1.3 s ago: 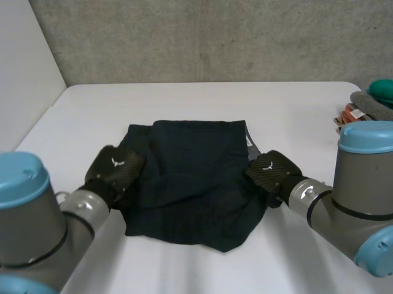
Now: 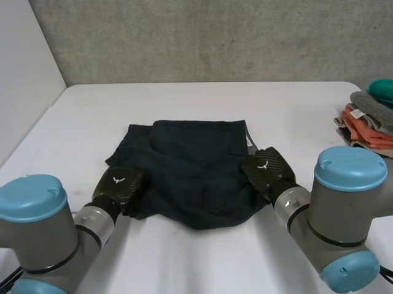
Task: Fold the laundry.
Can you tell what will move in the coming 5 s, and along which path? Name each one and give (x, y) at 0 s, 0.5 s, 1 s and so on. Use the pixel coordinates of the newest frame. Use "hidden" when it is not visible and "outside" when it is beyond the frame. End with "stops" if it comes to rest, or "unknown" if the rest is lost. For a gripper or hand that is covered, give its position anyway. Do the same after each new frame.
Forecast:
black shorts: (190, 173) (196, 194) (202, 177) (198, 114) (193, 87) (203, 173) (203, 190) (204, 207) (203, 208) (202, 203) (200, 197)
robot's left hand: (134, 194) (109, 241) (107, 190) (92, 9) (101, 112) (102, 290) (156, 138) (187, 142) (137, 132) (109, 141) (126, 259)
robot's right hand: (271, 182) (307, 216) (293, 171) (304, 2) (274, 97) (311, 234) (296, 215) (287, 223) (289, 219) (285, 206) (283, 189)

